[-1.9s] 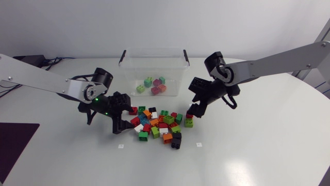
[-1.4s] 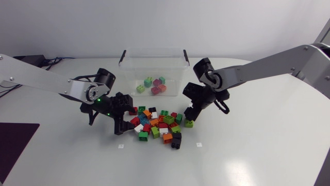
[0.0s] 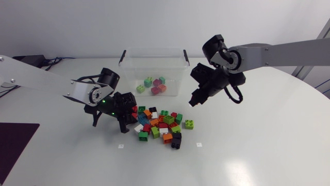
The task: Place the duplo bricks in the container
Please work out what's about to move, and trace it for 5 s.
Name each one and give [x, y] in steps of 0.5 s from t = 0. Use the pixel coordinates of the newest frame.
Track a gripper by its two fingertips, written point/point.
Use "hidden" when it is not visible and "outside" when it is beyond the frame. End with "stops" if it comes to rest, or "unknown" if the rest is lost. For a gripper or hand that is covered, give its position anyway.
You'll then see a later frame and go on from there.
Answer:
red duplo brick: [192, 103] [184, 85] [177, 66] hidden [170, 85] stops
red duplo brick: [134, 117] [131, 101] [129, 85] [127, 65] [128, 54] [132, 50] [139, 67] [143, 79] stops
robot's left gripper: [135, 117]/[137, 124] [130, 113]/[132, 120] [130, 96]/[132, 104] [129, 65]/[133, 72] [131, 56]/[135, 62] [134, 48]/[139, 52] [135, 50]/[145, 59] [132, 55]/[140, 71] [129, 86]/[127, 105] [130, 98]/[126, 116] [131, 102]/[127, 118]
robot's right gripper: [194, 103]/[197, 101] [189, 88]/[193, 85] [175, 62]/[179, 59] [172, 57]/[175, 55] [167, 60]/[180, 52] [174, 64]/[190, 53] [185, 97]/[199, 83] [191, 120]/[199, 103] [190, 131]/[194, 114] [189, 132]/[192, 115] [188, 133]/[190, 121]

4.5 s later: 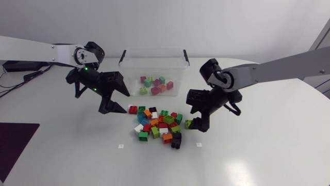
lime duplo brick: [189, 124] [189, 124] [190, 126] [191, 127] [186, 109] [180, 85] [176, 68] [172, 55] [170, 59] [171, 79] [173, 80]
red duplo brick: [133, 110] [133, 110] [133, 110] [133, 110] [132, 110] [132, 109] [131, 100] [131, 87] [135, 62] [139, 44] [142, 45]
robot's left gripper: [130, 98]/[126, 116] [131, 102]/[127, 118] [135, 104]/[131, 120] [135, 103]/[132, 118] [134, 108]/[132, 116] [132, 111]/[131, 116] [129, 101]/[127, 107] [131, 88]/[130, 95] [135, 63]/[137, 70] [139, 42]/[143, 48] [141, 45]/[145, 50]
robot's right gripper: [189, 132]/[192, 115] [188, 133]/[190, 121] [189, 132]/[190, 126] [193, 136]/[193, 130] [191, 124]/[192, 117] [179, 90]/[182, 84] [174, 71]/[177, 66] [172, 60]/[176, 56] [168, 59]/[176, 52] [170, 59]/[183, 47] [181, 77]/[194, 63]

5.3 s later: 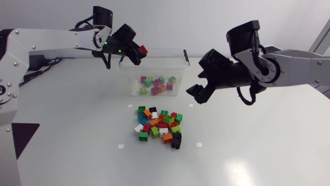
red duplo brick: [143, 50] [141, 76] [140, 86] stops
green duplo brick: [178, 119] [178, 119] [178, 119] hidden hidden [183, 114] [189, 105] [188, 100] [182, 89] [176, 75] [171, 64]
green duplo brick: [143, 136] [143, 136] [143, 136] [143, 136] [143, 136] [144, 136] [146, 136] [148, 138] [148, 140] [146, 136] [140, 121]
robot's left gripper: [141, 50]/[147, 58] [136, 45]/[146, 59] [125, 67]/[132, 88] [121, 95]/[124, 117] [127, 114]/[127, 136] [135, 132]/[132, 156] [141, 137]/[138, 158] [147, 134]/[144, 155] [149, 140]/[147, 153] [149, 141]/[148, 147] [139, 126]/[139, 132]
robot's right gripper: [186, 95]/[198, 79] [184, 118]/[194, 101] [179, 122]/[188, 108] [176, 124]/[184, 110] [177, 122]/[180, 117] [183, 118]/[186, 112] [188, 110]/[191, 104] [186, 106]/[190, 100] [181, 96]/[185, 90] [170, 74]/[174, 69] [165, 59]/[170, 55]

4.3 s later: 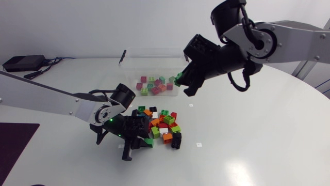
green duplo brick: [178, 80] [173, 68] [168, 57] [169, 77] [166, 81] stops
green duplo brick: [148, 143] [143, 127] [137, 111] [133, 78] [137, 52] [145, 44] [151, 56] [153, 75] [150, 82] stops
robot's left gripper: [149, 143]/[148, 149] [143, 133]/[142, 139] [135, 117]/[135, 123] [133, 79]/[135, 84] [137, 54]/[140, 58] [145, 46]/[148, 49] [151, 48]/[154, 52] [148, 45]/[158, 56] [134, 58]/[141, 76] [128, 101]/[130, 122] [130, 112]/[131, 133]
robot's right gripper: [177, 84]/[181, 78] [165, 63]/[170, 59] [164, 57]/[169, 53] [162, 58]/[173, 49] [166, 53]/[180, 42] [178, 68]/[192, 55] [185, 78]/[200, 65] [186, 82]/[200, 69] [182, 117]/[191, 101] [181, 139]/[186, 123] [183, 144]/[187, 134]

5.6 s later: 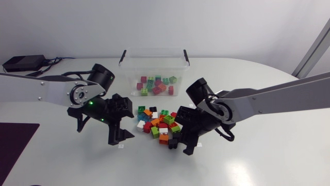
black duplo brick: [176, 136] [175, 137] [178, 137] [183, 132] [185, 113] [180, 78] [174, 59] [168, 68] [164, 79] stops
white duplo brick: [141, 126] [142, 126] [142, 124] [141, 122] [138, 118] [134, 110] [134, 98] [135, 77] [138, 57] [143, 62] [146, 82]
robot's left gripper: [134, 119]/[133, 140] [141, 126]/[141, 143] [142, 117]/[144, 133] [142, 120]/[144, 130] [140, 119]/[140, 124] [135, 113]/[136, 119] [137, 104]/[137, 110] [137, 81]/[139, 86] [141, 57]/[143, 61] [145, 48]/[147, 51] [141, 47]/[150, 59]
robot's right gripper: [179, 144]/[182, 135] [177, 144]/[179, 138] [176, 144]/[178, 138] [185, 139]/[187, 133] [187, 121]/[190, 116] [178, 83]/[182, 79] [173, 62]/[176, 59] [167, 58]/[175, 53] [169, 58]/[183, 49] [178, 79]/[192, 68] [183, 112]/[194, 99]

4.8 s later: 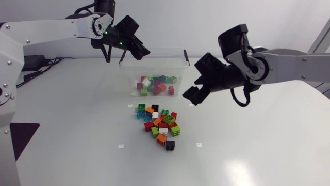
lime duplo brick: [176, 130] [176, 130] [176, 131] [175, 131] [178, 135] [185, 133] [195, 114] [196, 83] [184, 63] [174, 56] [169, 77]
lime duplo brick: [169, 119] [169, 119] [169, 120] [170, 120] [167, 111] [160, 102] [155, 102] stops
orange duplo brick: [173, 126] [173, 126] [173, 126] [173, 126] hidden hidden [257, 93] stops
robot's left gripper: [143, 46]/[150, 55] [133, 56]/[142, 72] [124, 89]/[128, 108] [123, 97]/[125, 116] [128, 103]/[130, 120] [135, 106]/[136, 123] [138, 104]/[139, 121] [145, 109]/[146, 124] [143, 109]/[144, 121] [140, 113]/[141, 124] [139, 114]/[140, 124]
robot's right gripper: [182, 98]/[195, 85] [182, 125]/[189, 110] [177, 141]/[181, 127] [173, 138]/[177, 127] [174, 137]/[176, 133] [183, 140]/[184, 136] [194, 123]/[196, 119] [193, 84]/[196, 80] [182, 59]/[186, 56] [171, 56]/[174, 53] [168, 57]/[181, 48]

